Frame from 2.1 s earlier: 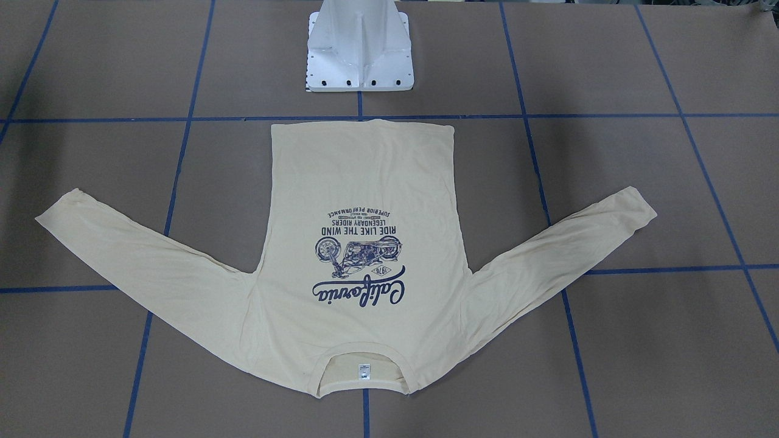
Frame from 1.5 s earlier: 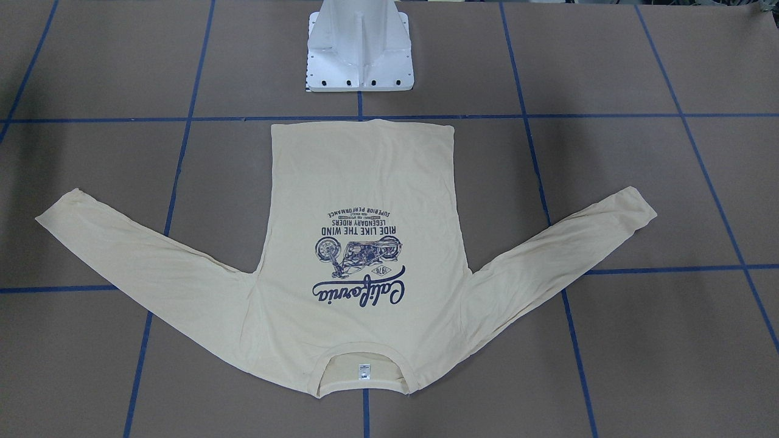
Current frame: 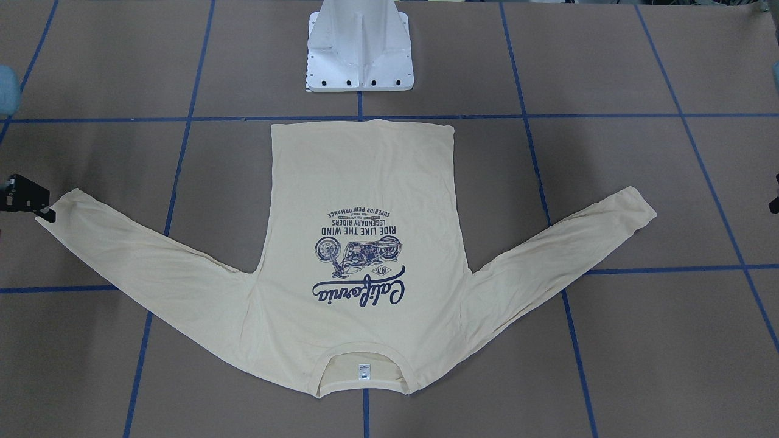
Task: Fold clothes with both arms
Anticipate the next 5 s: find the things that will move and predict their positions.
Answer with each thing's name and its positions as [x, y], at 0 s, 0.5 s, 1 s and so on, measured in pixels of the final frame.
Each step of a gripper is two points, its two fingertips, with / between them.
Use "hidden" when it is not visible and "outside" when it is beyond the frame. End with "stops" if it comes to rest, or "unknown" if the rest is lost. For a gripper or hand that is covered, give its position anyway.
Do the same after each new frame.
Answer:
robot's left gripper: outside/[772, 212] outside/[749, 212] stops
robot's right gripper: [52, 219]/[2, 235] [48, 207]/[0, 219] [69, 212]/[23, 221] [79, 213]/[36, 223] [74, 205]/[31, 214] [72, 206]/[29, 214] [74, 207]/[38, 213] [71, 208]/[50, 212] [69, 201]/[68, 201] [83, 196]/[81, 196] [151, 220]/[150, 220]

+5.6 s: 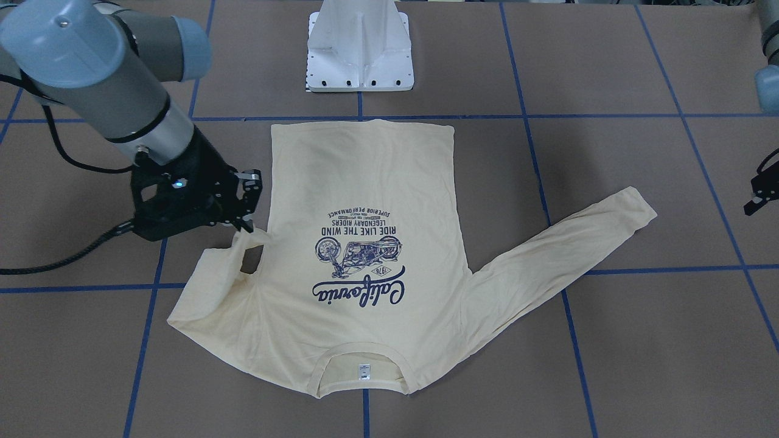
robot's left gripper: outside/[748, 213] outside/[748, 217] outside/[748, 221] outside/[748, 221] outside/[748, 222] outside/[744, 224] [743, 243]/[694, 231] [692, 211]/[647, 206] [684, 193]/[643, 192] [671, 200]/[633, 202] [664, 213]/[628, 214]
robot's right gripper: [252, 229]/[251, 230] [357, 260]/[356, 261] [373, 269]/[371, 269] [384, 268]/[383, 268] [419, 267]/[384, 274] [421, 271]/[368, 275] [356, 273]/[302, 276] [280, 255]/[225, 259] [243, 240]/[188, 244] [238, 237]/[182, 242] [236, 236]/[180, 241]

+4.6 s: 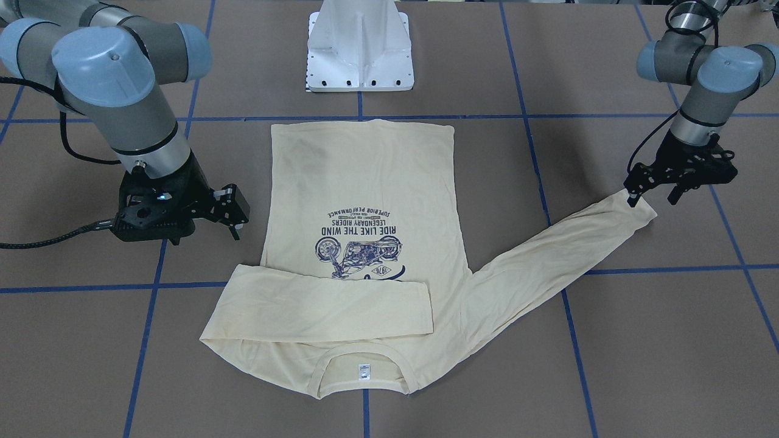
cream long-sleeve printed shirt: [382, 263] [382, 263] [382, 263] [382, 263] [382, 263] [382, 263] [382, 263] [379, 264] [374, 265] [366, 265] [363, 265]
robot's left gripper: [669, 204]/[631, 206] [664, 213]/[628, 214] [665, 211]/[632, 212] [663, 209]/[632, 210] [654, 209]/[631, 210] [641, 207]/[639, 207] [628, 198]/[628, 198] [595, 210]/[594, 210] [556, 235]/[556, 235] [504, 237]/[503, 237] [444, 224]/[443, 224]
robot's right gripper: [237, 237]/[181, 242] [235, 236]/[180, 241] [235, 236]/[179, 241] [235, 236]/[179, 241] [234, 237]/[179, 242] [233, 237]/[177, 242] [229, 239]/[172, 244] [206, 241]/[148, 244] [160, 227]/[101, 231] [149, 224]/[89, 228] [147, 223]/[87, 227]

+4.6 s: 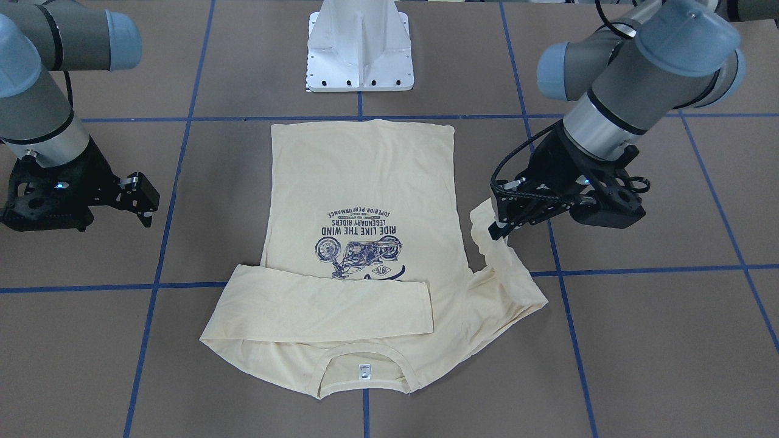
robot's left gripper: [495, 236]/[494, 236] [432, 219]/[431, 219] [384, 206]/[383, 206] [378, 233]/[377, 233] [348, 241]/[348, 241] [324, 245]/[323, 245] [320, 248]/[285, 234] [331, 243]/[288, 224] [389, 199]/[347, 181] [436, 161]/[394, 142] [454, 142]/[412, 122]
robot's right gripper: [148, 223]/[88, 227] [146, 223]/[87, 227] [145, 224]/[85, 227] [144, 224]/[85, 228] [144, 227]/[85, 230] [143, 228]/[84, 231] [144, 232]/[85, 234] [152, 227]/[94, 230] [190, 196]/[136, 198] [249, 161]/[206, 165] [279, 136]/[242, 140]

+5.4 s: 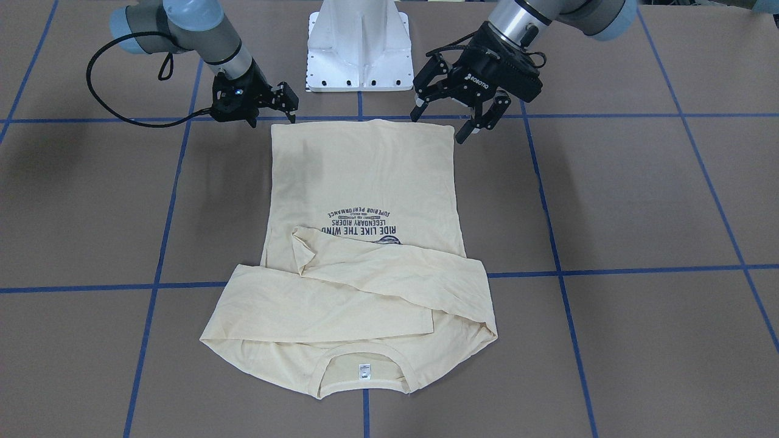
robot's left gripper: [456, 142]/[414, 121] [456, 143]/[414, 122] [456, 143]/[414, 123] [456, 144]/[414, 124] [461, 145]/[420, 126] [478, 142]/[440, 132] [473, 129]/[438, 123] [475, 128]/[440, 126] [466, 132]/[433, 130] stops
robot's right gripper: [293, 122]/[257, 127] [297, 127]/[263, 131] [295, 131]/[266, 133] [287, 131]/[281, 132] [285, 129]/[285, 129] [290, 123]/[290, 123] stops

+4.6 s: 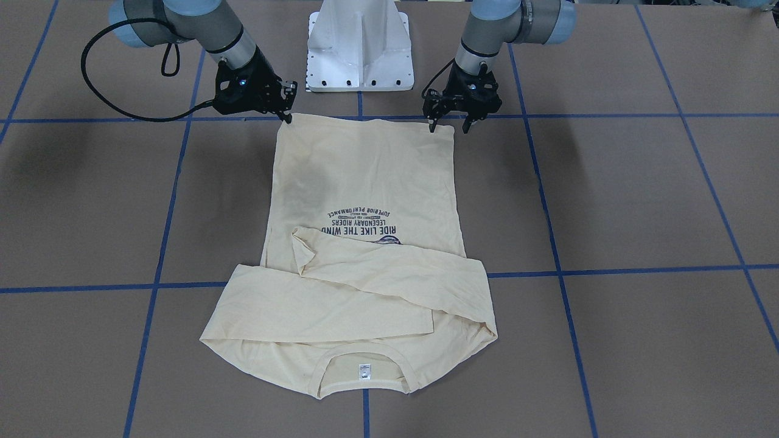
robot's left gripper: [463, 133]/[432, 131] [460, 134]/[431, 133] [461, 136]/[433, 136] [462, 136]/[435, 136] [458, 136]/[434, 135] [456, 136]/[435, 136] [459, 136]/[437, 136] [457, 136]/[439, 136] [447, 133]/[443, 133] [444, 121]/[443, 121] [448, 110]/[447, 110]

